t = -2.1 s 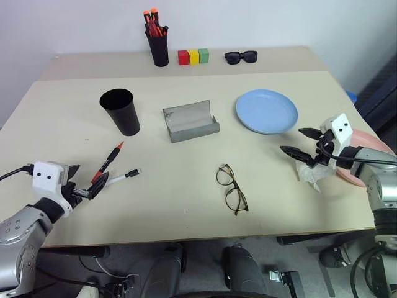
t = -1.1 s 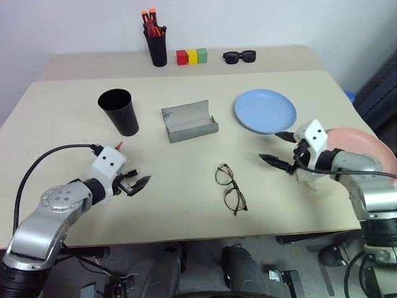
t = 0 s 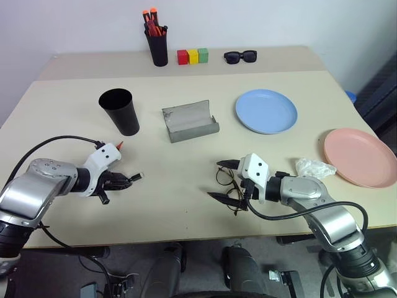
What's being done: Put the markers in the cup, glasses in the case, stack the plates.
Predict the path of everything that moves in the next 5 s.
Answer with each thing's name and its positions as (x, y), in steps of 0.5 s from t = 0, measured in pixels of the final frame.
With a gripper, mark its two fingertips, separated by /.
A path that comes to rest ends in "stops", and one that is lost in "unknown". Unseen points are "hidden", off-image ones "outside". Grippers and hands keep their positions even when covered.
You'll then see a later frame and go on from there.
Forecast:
white marker with black cap: (123, 182) (145, 138) hidden hidden hidden hidden hidden (129, 115) (129, 115) hidden hidden
red and black marker: (107, 162) (107, 162) hidden hidden hidden hidden hidden (108, 162) (117, 145) (132, 75) (102, 67)
left gripper: (130, 181)/(132, 184) (148, 130)/(150, 132) (128, 89)/(135, 89) (115, 81)/(126, 77) (96, 76)/(122, 69) (100, 103)/(123, 102) (103, 131)/(125, 135) (108, 153)/(125, 161) (120, 139)/(124, 140) (131, 71)/(135, 72) (103, 63)/(110, 63)
right gripper: (216, 163)/(207, 192) (212, 135)/(198, 163) (209, 108)/(188, 132) (201, 100)/(178, 122) (195, 92)/(171, 114) (199, 110)/(179, 133) (203, 127)/(188, 153) (207, 141)/(196, 169) (206, 141)/(195, 170) (197, 123)/(182, 152) (189, 96)/(167, 121)

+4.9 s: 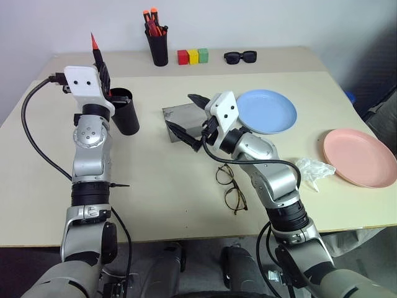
red and black marker: (102, 67) hidden hidden hidden (129, 110) stops
gray glasses case: (190, 121) (190, 121) (190, 121) (190, 121) (190, 121) (190, 135) (188, 144) (185, 152) stops
tortoiseshell eyeglasses: (232, 189) (232, 189) (232, 189) (232, 189) (232, 189) (232, 189) (232, 189) (232, 189) (222, 169) (212, 148) (195, 131)
left gripper: (99, 63)/(104, 62) (117, 62)/(134, 67) (135, 62)/(165, 73) (169, 95)/(191, 110) (184, 129)/(197, 143) (187, 148)/(192, 151) (185, 142)/(190, 152) (181, 143)/(187, 158) (168, 149)/(175, 163) (155, 155)/(164, 169) (142, 160)/(153, 172)
right gripper: (187, 95)/(165, 120) (196, 102)/(175, 127) (204, 110)/(185, 135) (223, 127)/(208, 154) (243, 148)/(231, 176) (243, 149)/(230, 176) (242, 159)/(228, 181) (239, 170)/(225, 186) (227, 157)/(217, 168) (214, 143)/(209, 150) (195, 131)/(194, 135)

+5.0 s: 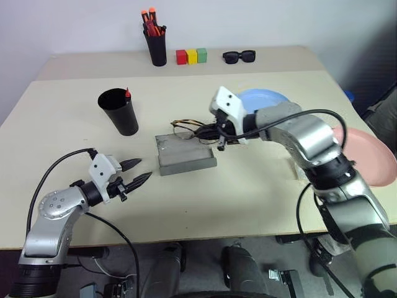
gray glasses case: (185, 152) (184, 154) (184, 155) (185, 155) (185, 156) (186, 159) (189, 166) (189, 166) (189, 166) (192, 166) (193, 166)
tortoiseshell eyeglasses: (195, 131) (189, 151) (186, 161) (187, 161) (187, 161) (187, 162) hidden hidden hidden hidden hidden
blue plate: (266, 111) (266, 111) (266, 111) (266, 111) (266, 111) (266, 111) (266, 111) (265, 110) (272, 107) (343, 120) (365, 151)
left gripper: (142, 160)/(153, 172) (139, 163)/(150, 175) (147, 150)/(156, 158) (167, 119)/(172, 120) (173, 124)/(176, 126) (178, 138)/(181, 139) (184, 164)/(185, 166) (181, 152)/(183, 154) (184, 158)/(186, 160) (210, 165)/(211, 168) (227, 176)/(228, 178)
right gripper: (195, 131)/(194, 135) (187, 150)/(187, 154) (190, 151)/(188, 168) (206, 143)/(200, 168) (231, 144)/(220, 166) (234, 139)/(222, 160) (249, 127)/(233, 143) (258, 126)/(254, 131) (264, 125)/(261, 130) (327, 141)/(324, 145) (345, 160)/(341, 166)

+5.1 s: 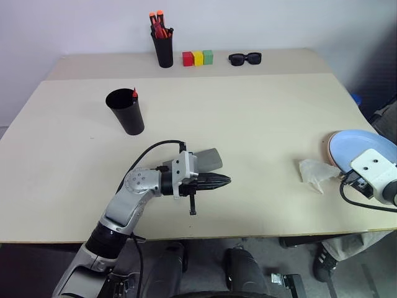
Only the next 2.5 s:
crumpled white tissue: (318, 174) (318, 174) (315, 172) (367, 135) hidden hidden
left gripper: (230, 179)/(231, 181) (230, 175)/(231, 178) (233, 173)/(234, 174) (234, 173)/(235, 175) (186, 153)/(188, 155) (150, 138)/(153, 139)
right gripper: (347, 165)/(342, 170) (332, 159)/(312, 173) (316, 169)/(312, 174) (370, 135)/(366, 140) (327, 132)/(312, 145) (293, 120)/(270, 141)

